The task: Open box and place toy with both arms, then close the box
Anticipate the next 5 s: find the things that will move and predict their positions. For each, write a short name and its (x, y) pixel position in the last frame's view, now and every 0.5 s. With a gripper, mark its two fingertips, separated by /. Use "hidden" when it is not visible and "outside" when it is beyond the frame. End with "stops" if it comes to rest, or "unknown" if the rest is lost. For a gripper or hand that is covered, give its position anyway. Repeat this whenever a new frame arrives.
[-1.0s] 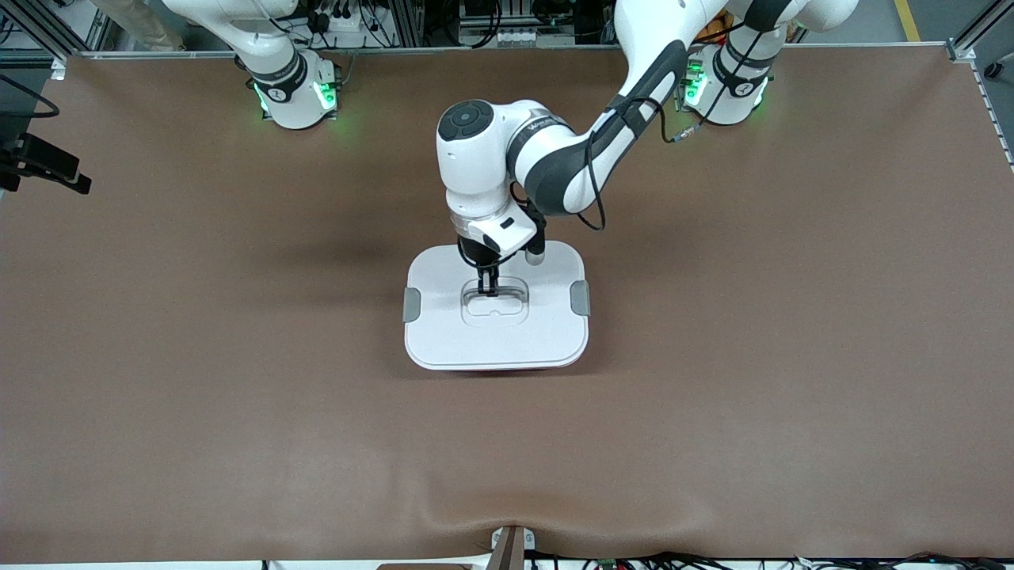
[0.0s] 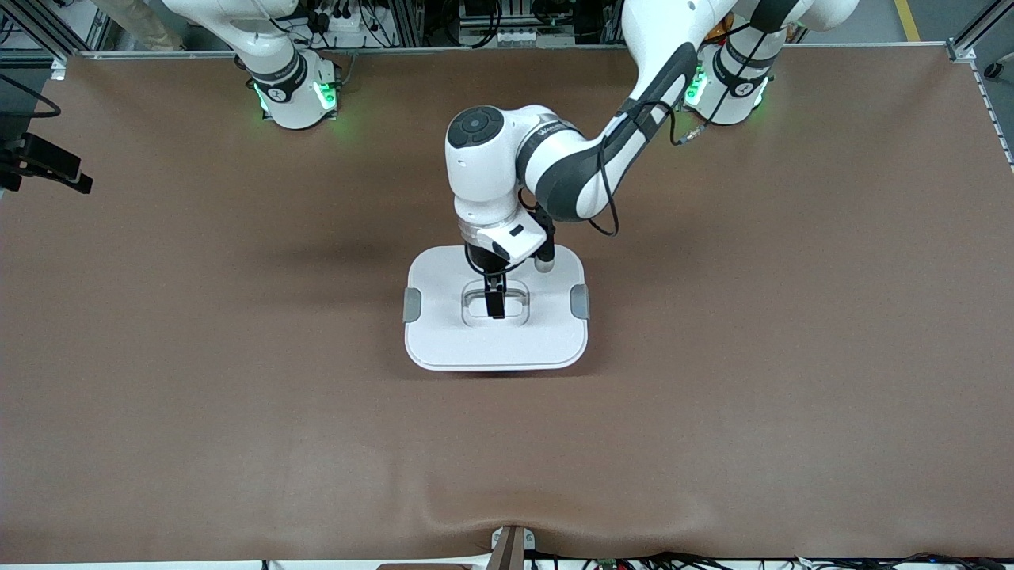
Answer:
robot's left gripper: (497, 315)/(498, 275) (514, 309)/(520, 263) (584, 306)/(602, 257) (668, 290)/(704, 246) (765, 257)/(818, 224) (830, 243)/(893, 226) (852, 221)/(918, 212) (856, 191)/(923, 186) (855, 185)/(924, 183) (861, 185)/(931, 183) (853, 185)/(921, 182)

